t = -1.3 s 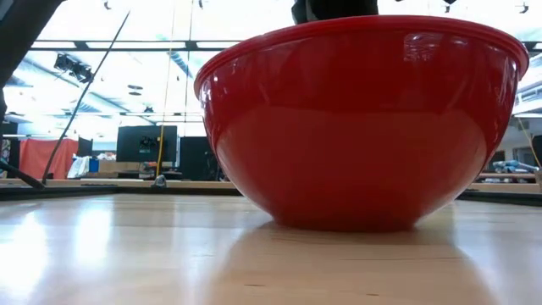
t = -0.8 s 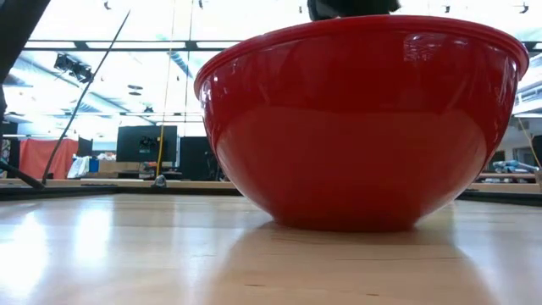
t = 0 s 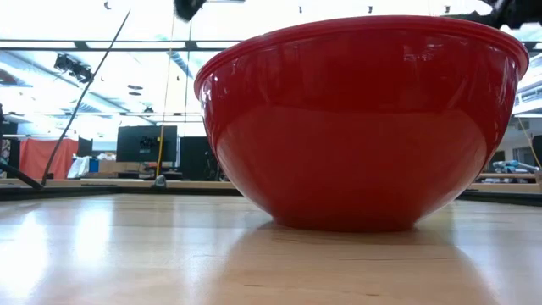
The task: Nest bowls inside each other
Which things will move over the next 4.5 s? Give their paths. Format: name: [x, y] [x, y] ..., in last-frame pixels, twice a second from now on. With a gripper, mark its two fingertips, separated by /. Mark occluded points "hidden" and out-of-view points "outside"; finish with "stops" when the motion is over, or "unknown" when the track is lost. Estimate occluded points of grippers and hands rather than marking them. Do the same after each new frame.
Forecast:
robot's left gripper: outside [181, 46]/[183, 33] [150, 80]/[151, 68] [138, 99]/[140, 87] [129, 123]/[132, 114] [131, 122]/[129, 119] stops
robot's right gripper: outside/[434, 8] [449, 11]/[443, 30] [437, 31]/[433, 49] [427, 52]/[423, 70] [427, 49]/[423, 67] [425, 63]/[421, 73] stops

